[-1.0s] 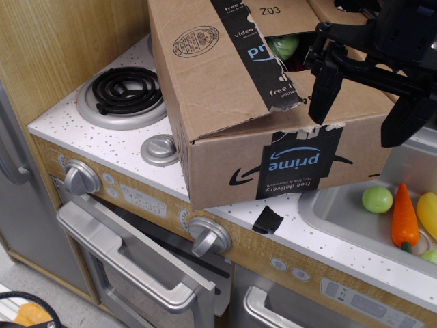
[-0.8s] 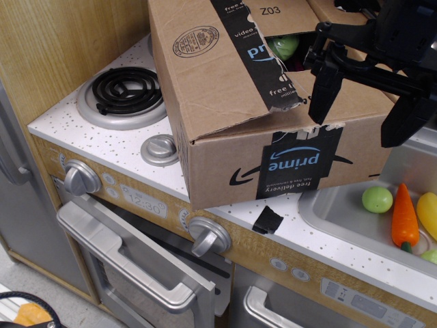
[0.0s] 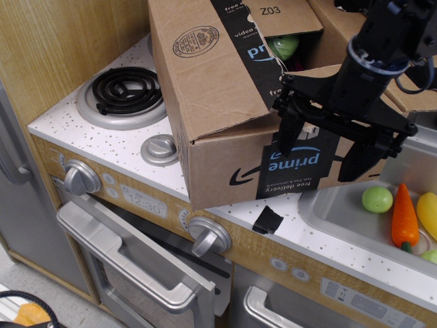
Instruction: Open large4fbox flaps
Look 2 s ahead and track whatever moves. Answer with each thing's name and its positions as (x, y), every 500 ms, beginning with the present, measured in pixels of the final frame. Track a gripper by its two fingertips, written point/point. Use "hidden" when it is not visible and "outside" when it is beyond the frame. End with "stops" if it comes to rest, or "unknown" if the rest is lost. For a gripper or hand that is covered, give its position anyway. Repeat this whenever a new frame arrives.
cardboard Amazon box: (273, 94) (274, 92) (273, 88) (270, 87) (264, 87)
black robot gripper: (284, 156)/(343, 181) (272, 120)/(324, 154) (237, 72)/(279, 119) (167, 55)/(207, 107) (111, 69)/(155, 113)

